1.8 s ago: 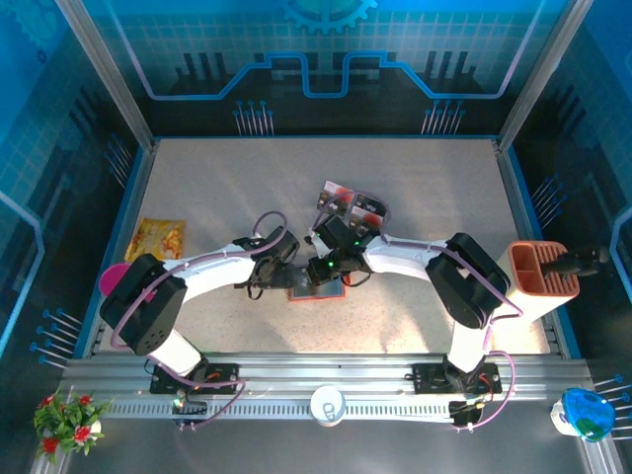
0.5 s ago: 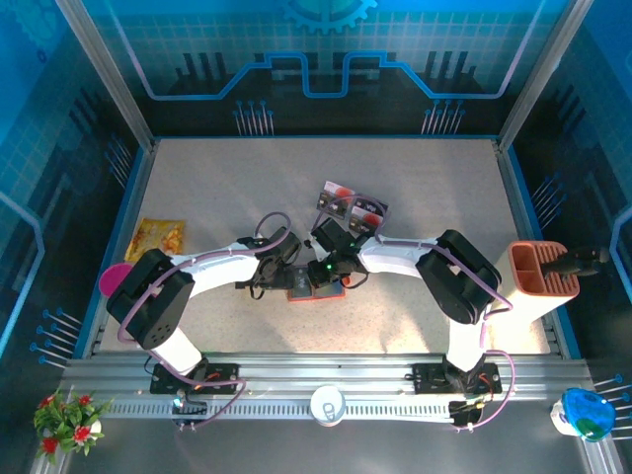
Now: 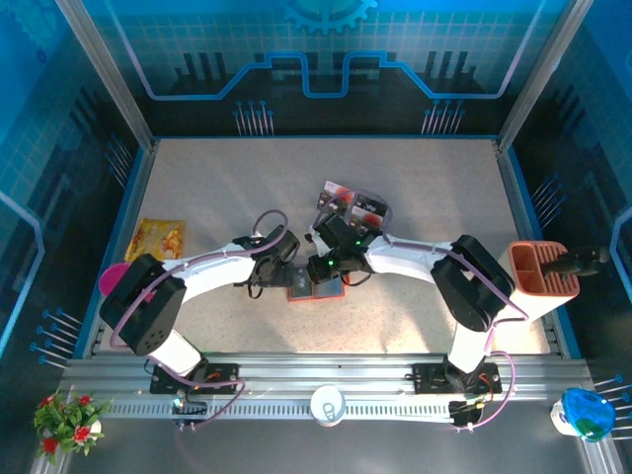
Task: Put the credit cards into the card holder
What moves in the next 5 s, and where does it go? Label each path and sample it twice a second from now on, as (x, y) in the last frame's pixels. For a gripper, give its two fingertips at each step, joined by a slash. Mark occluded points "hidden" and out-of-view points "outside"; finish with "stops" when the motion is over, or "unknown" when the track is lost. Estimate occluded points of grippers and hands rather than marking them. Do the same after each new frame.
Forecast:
robot's left gripper: (247, 277)/(282, 277) (242, 262)/(278, 259) (264, 270)/(298, 263) (289, 273)/(324, 274) (284, 275)/(319, 277) (282, 273)/(316, 276) (282, 273)/(316, 276) (281, 277)/(314, 281) (281, 280)/(312, 283) stops
robot's right gripper: (311, 275)/(312, 274) (331, 262)/(338, 260) (337, 259)/(346, 258) (339, 268)/(339, 268) (337, 271)/(337, 270) (336, 271)/(337, 271) (331, 273)/(332, 273) (329, 274)/(329, 274) (326, 271)/(333, 270) (324, 272)/(332, 272) (321, 273)/(327, 273)

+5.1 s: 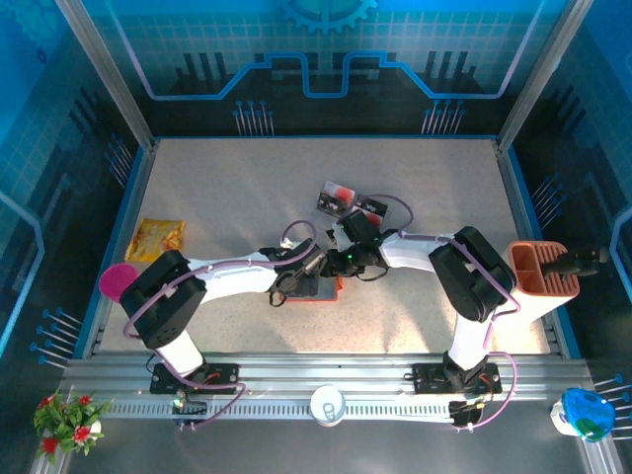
robot's left gripper: (278, 281)/(308, 284) (274, 274)/(306, 276) (258, 268)/(293, 265) (239, 267)/(274, 260) (232, 269)/(266, 260) (232, 270)/(267, 261) (234, 271)/(269, 262) (236, 273)/(270, 264) (239, 271)/(273, 262) stops
robot's right gripper: (320, 273)/(327, 273) (316, 271)/(324, 272) (306, 274)/(317, 274) (286, 269)/(300, 268) (278, 277)/(293, 276) (277, 264)/(291, 265) (321, 216)/(335, 215) (355, 216)/(363, 212) (359, 222)/(366, 216) (358, 222)/(360, 221) (356, 224)/(358, 222)

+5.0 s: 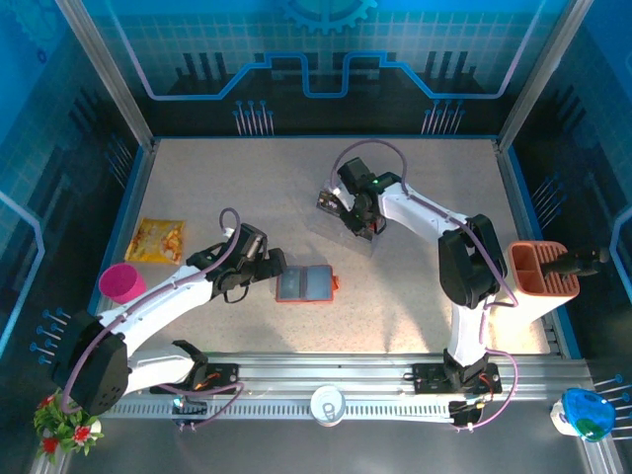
black VIP credit card: (359, 229) (357, 229) (348, 214) (322, 253) (309, 269) (307, 271) (307, 275) (307, 279) (307, 282) (305, 284) (299, 284)
robot's left gripper: (244, 271)/(277, 262) (244, 270)/(277, 262) (244, 267)/(278, 258) (245, 269)/(279, 264) (247, 279)/(281, 277) (250, 285)/(284, 284) stops
robot's right gripper: (356, 224)/(358, 222) (355, 224)/(355, 223) (347, 209)/(348, 209) (328, 245)/(329, 245) (318, 263)/(318, 263) (317, 266)/(318, 266) (317, 270)/(317, 270) (316, 274)/(317, 275) (317, 279)/(318, 279) (318, 282)/(318, 282) (305, 280)/(306, 280)

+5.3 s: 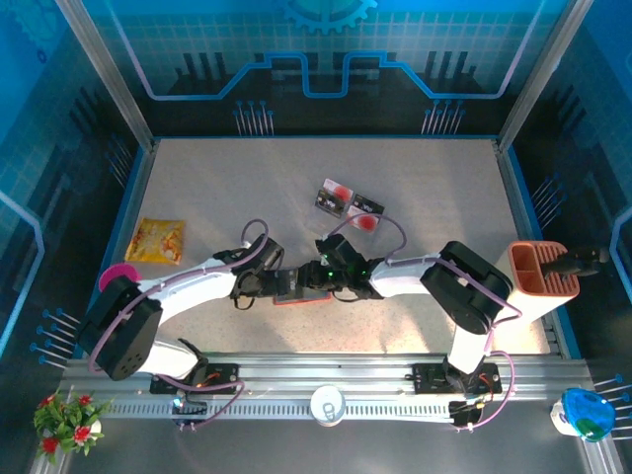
robot's left gripper: (247, 289)/(281, 286) (239, 287)/(273, 281) (234, 293)/(268, 285) (235, 295)/(269, 288) (235, 295)/(269, 288) (235, 295)/(269, 288) (235, 295)/(269, 288) (236, 291)/(270, 284) (235, 296)/(269, 289) stops
robot's right gripper: (299, 278)/(307, 279) (297, 269)/(297, 269) (297, 279)/(298, 279) (290, 284)/(290, 284) (294, 276)/(295, 276) (302, 282)/(302, 282) (293, 285)/(294, 285) (301, 277)/(301, 277) (303, 282)/(303, 282) stops

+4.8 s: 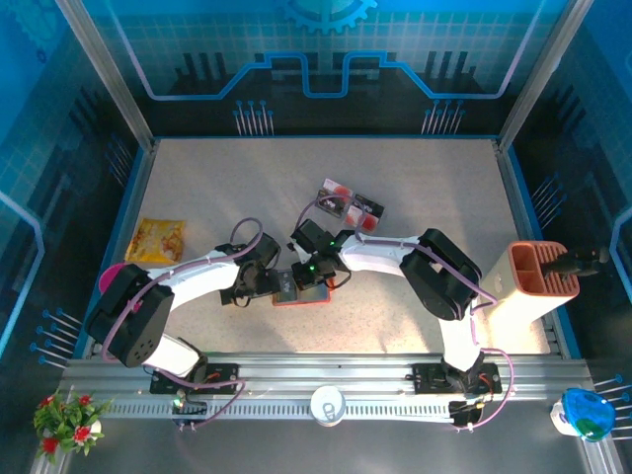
red card holder with clear sleeves: (301, 286) (301, 288) (300, 289) (300, 289) (300, 289) (300, 289) (300, 289) (303, 288) (309, 288) (320, 288) (320, 289)
robot's left gripper: (235, 296)/(269, 289) (234, 292)/(268, 285) (246, 265)/(279, 255) (261, 272)/(291, 261) (267, 280)/(296, 268) (271, 284)/(300, 273) (271, 284)/(301, 273) (282, 276)/(309, 264) (294, 274)/(320, 263) (319, 285)/(346, 276) (318, 283)/(347, 274)
robot's right gripper: (300, 284)/(300, 284) (298, 285)/(298, 285) (311, 278)/(312, 278) (316, 284)/(317, 284) (320, 288)/(321, 287) (320, 287)/(320, 287) (319, 287)/(319, 287) (319, 286)/(320, 286) (333, 257)/(334, 257) (361, 268)/(362, 268) (358, 274)/(359, 274)

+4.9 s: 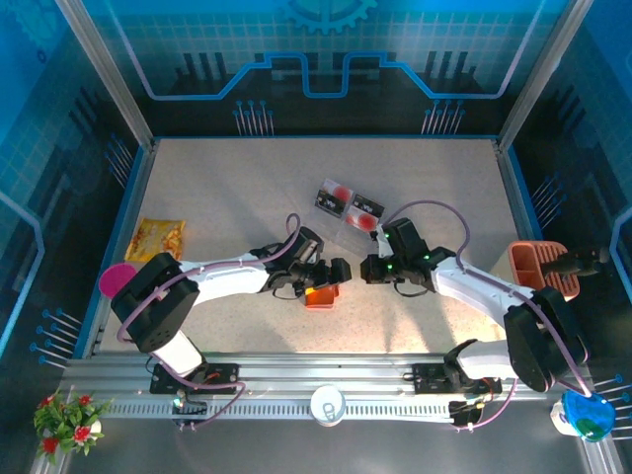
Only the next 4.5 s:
robot's left gripper: (319, 286)/(347, 277) (300, 254)/(329, 242) (270, 264)/(300, 251) (272, 276)/(304, 268) (279, 284)/(312, 282) stops
robot's right gripper: (362, 272)/(363, 272) (335, 282)/(336, 281) (314, 284)/(314, 284) (326, 297)/(326, 297) (325, 297)/(326, 297) (333, 287)/(333, 287) (334, 280)/(341, 279) (330, 282)/(337, 281) (332, 284)/(335, 284) (334, 287)/(340, 285)

